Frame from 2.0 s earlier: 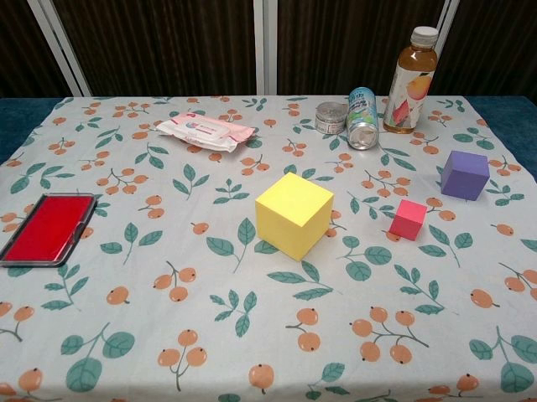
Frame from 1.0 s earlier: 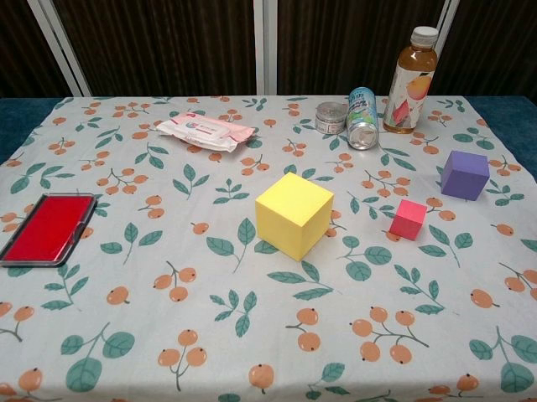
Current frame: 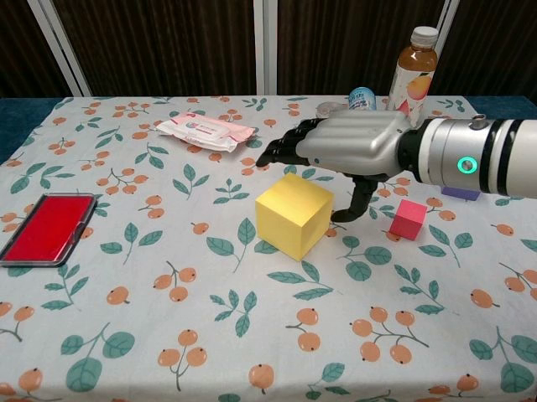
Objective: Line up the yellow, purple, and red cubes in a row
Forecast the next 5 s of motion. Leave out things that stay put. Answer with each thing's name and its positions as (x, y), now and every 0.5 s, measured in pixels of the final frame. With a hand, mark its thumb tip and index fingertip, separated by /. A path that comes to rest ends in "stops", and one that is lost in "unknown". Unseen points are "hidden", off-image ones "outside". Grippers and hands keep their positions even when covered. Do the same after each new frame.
yellow cube: (294, 215) (291, 215) (287, 187) (284, 178) (289, 180) (290, 181) (289, 181) (282, 183) stops
right robot hand: (332, 218)/(258, 164) (314, 219)/(267, 186) (305, 193)/(271, 154) (300, 184)/(276, 139) (320, 181)/(298, 122) (339, 194)/(325, 156) (336, 216)/(324, 185) (322, 225)/(311, 195) (431, 160)/(416, 119) (488, 178)/(477, 141) (488, 184)/(480, 148)

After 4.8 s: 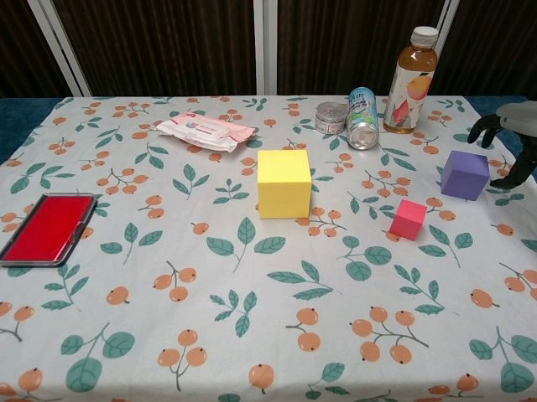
purple cube: (465, 175) (466, 175) (448, 167) (388, 161) (346, 178) (338, 180) (332, 182) (330, 182) stops
right robot hand: (492, 183)/(484, 147) (482, 184)/(475, 151) (458, 177)/(447, 146) (401, 170)/(383, 137) (357, 186)/(339, 154) (349, 189)/(330, 156) (343, 191)/(324, 159) (339, 190)/(320, 159) (341, 186)/(321, 156) (345, 191)/(323, 160) (346, 197)/(324, 163)

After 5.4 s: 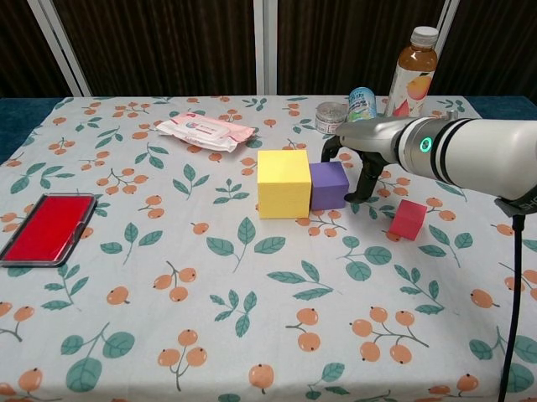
red cube: (408, 219) (408, 219) (408, 219) (408, 219) (408, 219) (414, 216) (398, 182) (365, 178) (361, 179) stops
right robot hand: (346, 198)/(324, 163) (378, 188)/(350, 155) (423, 199)/(388, 173) (439, 217)/(399, 191) (429, 225)/(386, 197) (427, 221)/(403, 206) (409, 188)/(391, 168) (371, 183)/(358, 162) (365, 184)/(353, 163) (369, 189)/(352, 164) (388, 184)/(367, 155)

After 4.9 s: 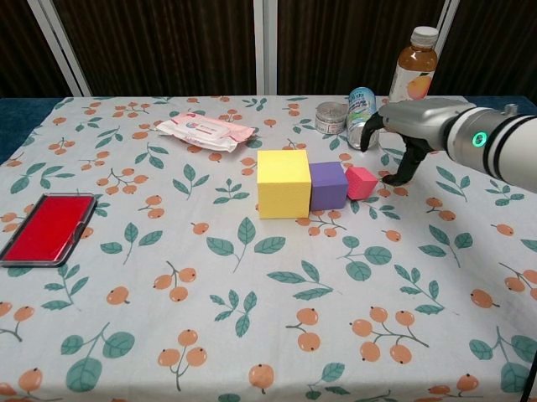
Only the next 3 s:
purple cube: (327, 186) (327, 186) (327, 186) (327, 186) (325, 186) (318, 184) (316, 184)
red cube: (361, 183) (361, 183) (360, 185) (358, 186) (354, 185) (345, 186) (343, 186)
right robot hand: (383, 179)/(363, 150) (404, 203)/(382, 173) (395, 213)/(373, 177) (393, 218)/(372, 181) (389, 220)/(369, 183) (380, 220)/(359, 185) (384, 215)/(361, 181)

